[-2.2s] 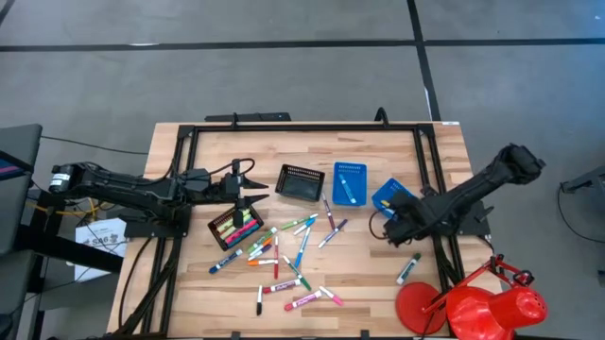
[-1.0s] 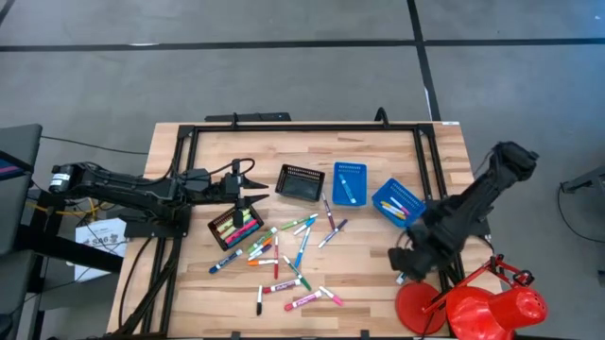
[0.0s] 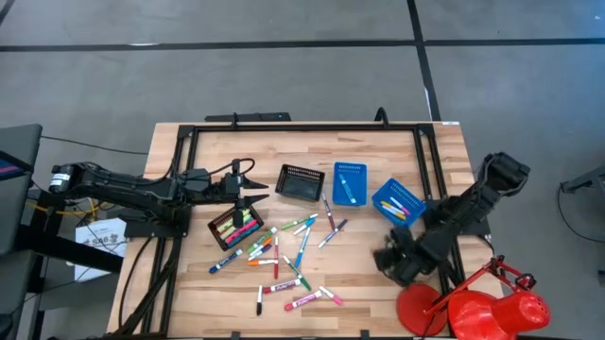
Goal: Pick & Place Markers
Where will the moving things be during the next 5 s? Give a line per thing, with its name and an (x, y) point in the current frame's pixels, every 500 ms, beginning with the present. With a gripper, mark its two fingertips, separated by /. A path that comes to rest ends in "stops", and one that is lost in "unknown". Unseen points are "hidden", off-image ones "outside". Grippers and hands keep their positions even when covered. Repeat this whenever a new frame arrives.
blue plastic basket: (350, 184) (347, 178) (343, 172) (343, 171) (344, 176) (345, 181) (347, 186) stops
thin purple marker: (333, 233) (333, 233) (333, 233) (333, 233) (333, 233) (333, 233) (333, 233) (333, 233) (333, 232) hidden (300, 188)
robot's right gripper: (390, 255)/(393, 254) (358, 199)/(361, 198) (344, 180)/(347, 179) (344, 163)/(347, 162) (337, 187)/(340, 186) (337, 192)/(342, 188) (334, 208)/(336, 201) (328, 240)/(328, 232) (327, 242)/(326, 234) (312, 235)/(312, 233) (292, 176)/(293, 175)

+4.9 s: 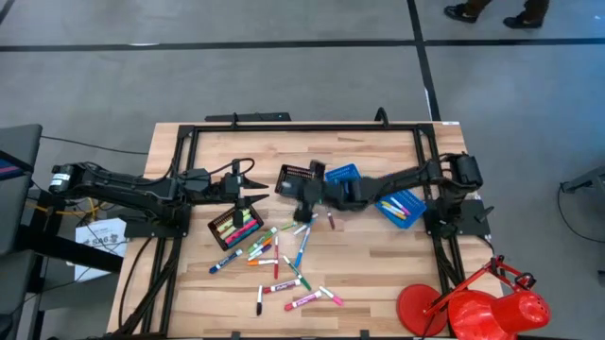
robot's left gripper: (269, 187)/(269, 194) (269, 187)/(269, 194) (269, 187)/(269, 194) (269, 187)/(269, 194) (269, 187)/(269, 194) (269, 187)/(269, 194) (269, 187)/(269, 194) (268, 205)/(267, 212) (268, 210)/(266, 216) (268, 203)/(268, 209) (263, 218)/(263, 223)
robot's right gripper: (291, 185)/(291, 184) (293, 171)/(294, 170) (298, 181)/(298, 179) (297, 187)/(300, 181) (310, 215)/(314, 210) (320, 227)/(325, 223) (324, 214)/(330, 210) (326, 216)/(330, 213) (318, 219)/(319, 217) (292, 186)/(294, 183) (296, 188)/(298, 184)

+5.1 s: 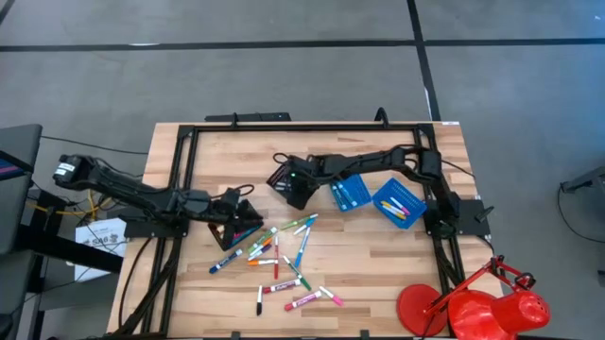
dark blue Expo marker: (225, 262) hidden hidden (225, 262) hidden hidden hidden hidden (279, 212) (278, 214) (276, 226)
robot's left gripper: (263, 219)/(262, 224) (259, 236)/(258, 241) (247, 271)/(248, 277) (218, 266)/(221, 270) (217, 263)/(220, 267) (222, 264)/(223, 267) (258, 246)/(260, 250) (281, 216)/(282, 220) (286, 208)/(287, 212) (285, 212)/(286, 216) (285, 219)/(286, 223)
robot's right gripper: (294, 188)/(297, 183) (300, 192)/(302, 184) (296, 186)/(296, 177) (311, 207)/(310, 198) (304, 206)/(303, 198) (302, 211)/(301, 202) (297, 213)/(296, 205) (300, 222)/(298, 214) (287, 223)/(286, 214) (288, 220)/(287, 212) (285, 218)/(285, 210)

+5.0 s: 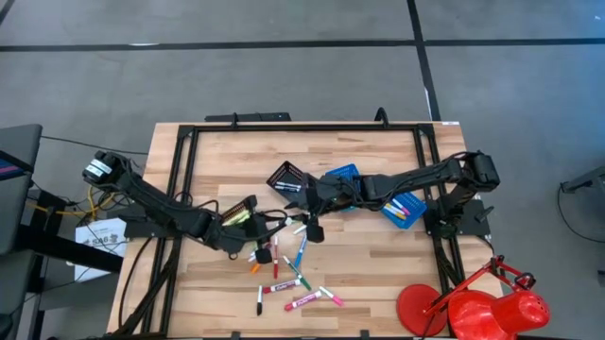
dark blue Expo marker: (276, 226) (271, 221) (277, 215) (285, 207) hidden hidden hidden hidden hidden hidden hidden
robot's left gripper: (285, 219)/(286, 223) (280, 214)/(282, 218) (284, 211)/(286, 215) (284, 207)/(287, 214) (284, 206)/(287, 215) (284, 206)/(288, 215) (285, 206)/(289, 215) (286, 203)/(290, 212) (286, 201)/(290, 211) (286, 202)/(289, 211) (248, 185)/(252, 194)
robot's right gripper: (285, 218)/(285, 210) (288, 220)/(288, 212) (282, 218)/(281, 210) (282, 213)/(282, 208) (349, 184)/(351, 181) (381, 193)/(384, 190) (386, 190)/(389, 188) (342, 186)/(345, 183) (339, 189)/(344, 183) (333, 195)/(338, 186) (340, 193)/(344, 185)

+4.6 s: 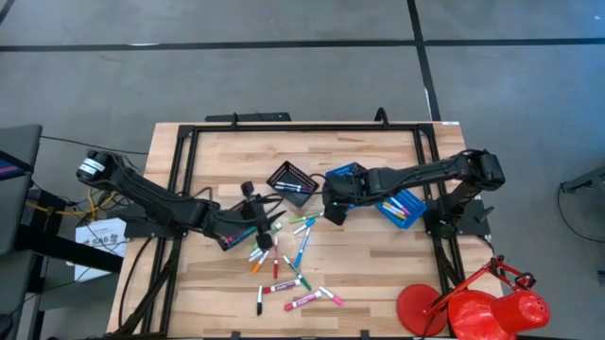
red Expo marker: (282, 286) (282, 286) (282, 286) (282, 286) (282, 286) (282, 286) (282, 286) (284, 278) (289, 259) (294, 240) (296, 230)
robot's left gripper: (283, 199)/(286, 210) (246, 192)/(248, 200) (246, 203)/(247, 209) (254, 223)/(254, 230) (272, 254)/(272, 261) (282, 262)/(281, 269) (276, 282)/(273, 293) (274, 282)/(272, 291) (277, 278)/(276, 281) (287, 246)/(286, 250) (291, 227)/(291, 231)
robot's right gripper: (333, 197)/(338, 188) (340, 202)/(343, 193) (331, 225)/(331, 216) (324, 222)/(324, 214) (324, 222)/(324, 214) (323, 222)/(323, 214) (323, 222)/(323, 213) (323, 222)/(323, 214) (323, 222)/(323, 214) (322, 229)/(322, 220) (308, 234)/(307, 225)

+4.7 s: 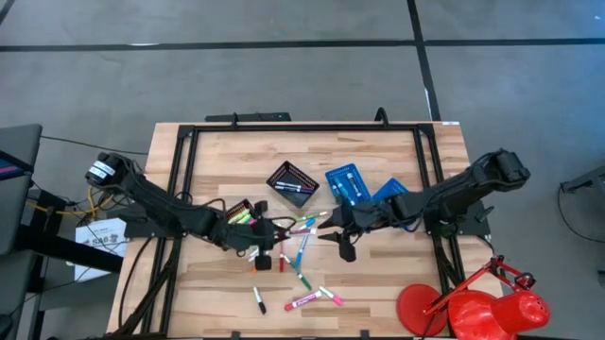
red Expo marker: (296, 232) (297, 229) (297, 225) (306, 217) (326, 202) (347, 186) (348, 187) (346, 190) stops
robot's left gripper: (289, 232)/(290, 237) (291, 226)/(291, 230) (291, 225)/(291, 230) (290, 216)/(292, 225) stops
robot's right gripper: (318, 236)/(318, 228) (306, 231)/(306, 222) (306, 227)/(306, 224) (308, 214)/(309, 210) (337, 190)/(340, 186) (350, 188)/(353, 185) (345, 191)/(352, 185) (332, 197)/(341, 190) (332, 200)/(340, 193) (332, 205)/(340, 197) (332, 212)/(339, 204)

